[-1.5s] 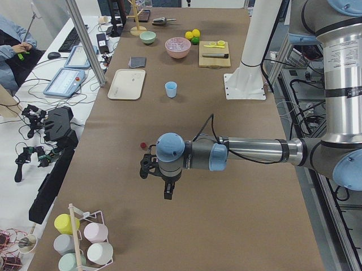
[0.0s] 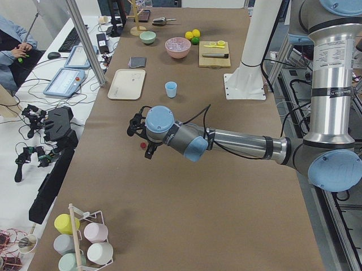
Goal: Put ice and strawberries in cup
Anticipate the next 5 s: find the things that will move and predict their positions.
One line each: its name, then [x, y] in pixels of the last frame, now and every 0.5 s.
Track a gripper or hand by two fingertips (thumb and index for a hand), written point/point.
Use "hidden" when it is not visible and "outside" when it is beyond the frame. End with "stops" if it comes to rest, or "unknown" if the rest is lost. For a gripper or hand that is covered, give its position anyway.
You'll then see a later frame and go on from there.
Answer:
robot's left gripper: [150, 154]/[158, 136] [152, 145]/[160, 128] [153, 140]/[160, 125] [151, 137]/[158, 122] stops
robot's right gripper: [177, 2]/outside [172, 12]/[173, 7] [172, 26]/[174, 20] [175, 35]/[177, 29] [180, 42]/[181, 36] [184, 46]/[184, 40] [185, 48]/[185, 41] [185, 47]/[185, 44] [183, 45]/[184, 43] [182, 42]/[183, 40] [177, 44]/[177, 42]

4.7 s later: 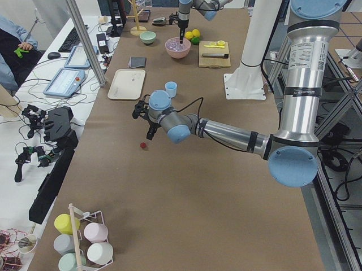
clear ice cube: [181, 43] [175, 54] [170, 65] [167, 76] [170, 81] hidden hidden hidden hidden hidden hidden
hand on the left: outside outside outside outside outside outside outside outside outside [17, 71]/[20, 76] [20, 61]/[23, 66]
robot's left gripper: [151, 137]/[158, 122] [151, 137]/[158, 123] [151, 138]/[158, 123] [151, 139]/[158, 124] [151, 139]/[158, 125] [151, 139]/[158, 125] [150, 144]/[157, 129] [148, 146]/[156, 132] [147, 145]/[155, 130] stops
robot's right gripper: [181, 42]/[181, 40] [175, 47]/[176, 45] [170, 62]/[172, 60] [166, 75]/[168, 74] [170, 80]/[171, 78] [169, 76]/[175, 70] [170, 57]/[174, 49] [167, 43]/[170, 36] [167, 41]/[169, 35] [170, 43]/[171, 38] [172, 46]/[172, 41]

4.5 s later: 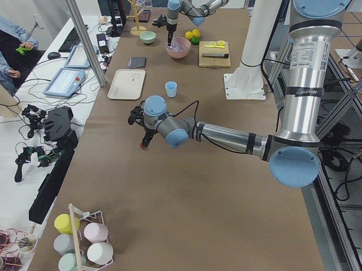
clear ice cube: [170, 47] [170, 47] [170, 47] [171, 49] [171, 54] [172, 58] [170, 71] [169, 79] hidden hidden hidden
hand on the left: [17, 71]/[20, 76] [20, 61]/[24, 65] [23, 51]/[27, 55] [25, 46]/[28, 50] [25, 47]/[29, 50] [25, 48]/[29, 51] [25, 53]/[28, 57] [25, 56]/[28, 60] outside outside outside
hand on the right: [23, 43]/[20, 46] [23, 44]/[21, 47] [24, 44]/[23, 47] [24, 44]/[24, 47] [25, 44]/[23, 47] [25, 44]/[23, 47] [24, 44]/[23, 48] [28, 45]/[27, 49] [38, 49]/[39, 52] outside outside
robot's right gripper: [170, 44]/[171, 38] [172, 46]/[172, 41] [172, 46]/[172, 42] [170, 43]/[171, 41] [171, 44]/[172, 41] [173, 59]/[175, 57] [169, 76]/[172, 74] [170, 79]/[173, 76] [168, 79]/[175, 73] [163, 69]/[169, 61] [168, 51]/[171, 43]

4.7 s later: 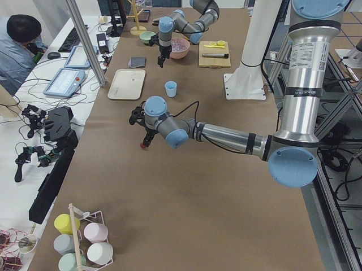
hand on the right: outside outside outside outside outside outside [38, 51]/[39, 54] [32, 52]/[34, 56] [25, 53]/[28, 57] [23, 54]/[27, 58] [23, 55]/[26, 59]
robot's right gripper: [162, 63]/[168, 55] [169, 48]/[172, 40] [173, 46]/[173, 39] [175, 47]/[173, 39] [177, 48]/[174, 41] [177, 50]/[175, 44] stops

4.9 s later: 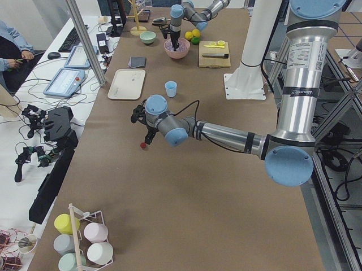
clear ice cube: [175, 50] [174, 55] [173, 60] hidden hidden hidden hidden hidden hidden hidden hidden
robot's left gripper: [150, 141]/[157, 127] [150, 141]/[157, 127] [150, 140]/[157, 126] [150, 140]/[158, 126] [150, 140]/[158, 126] [150, 140]/[158, 126] [149, 137]/[157, 123] [143, 125]/[152, 112] [142, 130]/[150, 116] [142, 134]/[149, 120] [135, 141]/[142, 129]
robot's right gripper: [175, 49]/[174, 46] [173, 46]/[173, 44] [171, 52]/[172, 51] [170, 69]/[172, 68] [169, 78]/[171, 76] [171, 82]/[176, 78] [168, 71]/[173, 65] [167, 45]/[169, 38] [170, 17]/[168, 9] outside outside

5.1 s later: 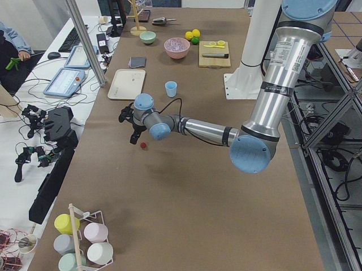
robot's left gripper: [134, 143]/[142, 130] [135, 149]/[143, 138] [136, 151]/[143, 140] [138, 151]/[143, 143] [139, 150]/[144, 143] [140, 139]/[142, 135] [147, 115]/[148, 111] [161, 86]/[162, 81] [168, 75]/[168, 71] [165, 81]/[166, 76] [166, 84]/[166, 79]

